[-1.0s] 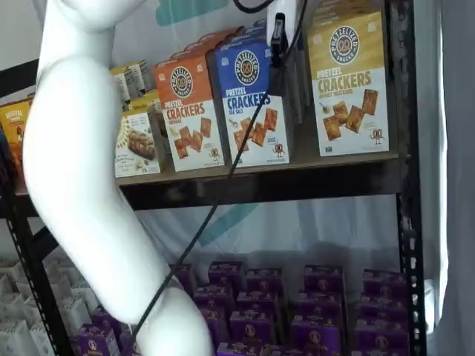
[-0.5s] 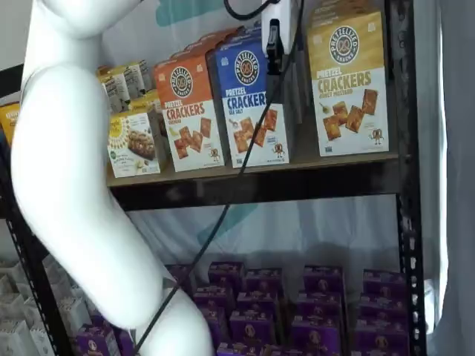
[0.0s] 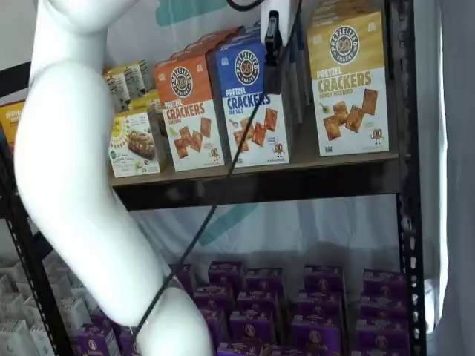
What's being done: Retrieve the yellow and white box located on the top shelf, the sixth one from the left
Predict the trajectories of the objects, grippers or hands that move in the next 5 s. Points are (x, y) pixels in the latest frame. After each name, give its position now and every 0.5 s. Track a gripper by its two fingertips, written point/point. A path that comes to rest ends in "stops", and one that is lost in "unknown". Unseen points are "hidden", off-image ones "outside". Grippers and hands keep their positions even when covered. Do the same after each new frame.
robot gripper: (272, 92)/(280, 83) (272, 70)/(282, 67) (282, 53)/(292, 53) (295, 50)/(304, 50) (303, 50)/(312, 50) (312, 50)/(321, 49) (318, 49)/(327, 48) (321, 48)/(330, 48) (324, 52)/(330, 49) stops

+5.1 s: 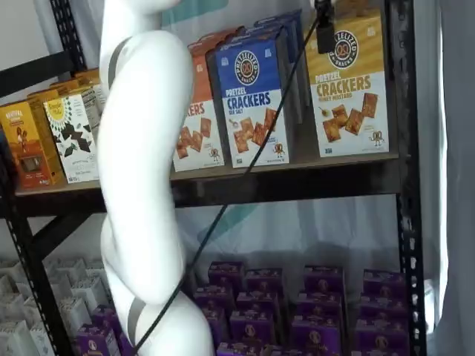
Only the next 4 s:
yellow and white pretzel cracker box: (349, 88) (348, 88) (347, 88) (346, 87) (343, 85) (338, 88) (327, 98) (315, 113) (305, 123)
robot gripper: (327, 51)/(331, 48) (325, 52)/(330, 49) (324, 53)/(329, 50) (322, 52)/(327, 49) (319, 49)/(324, 47) (313, 50)/(319, 47) (301, 58)/(307, 55) (286, 71)/(292, 67) (275, 82)/(282, 77)

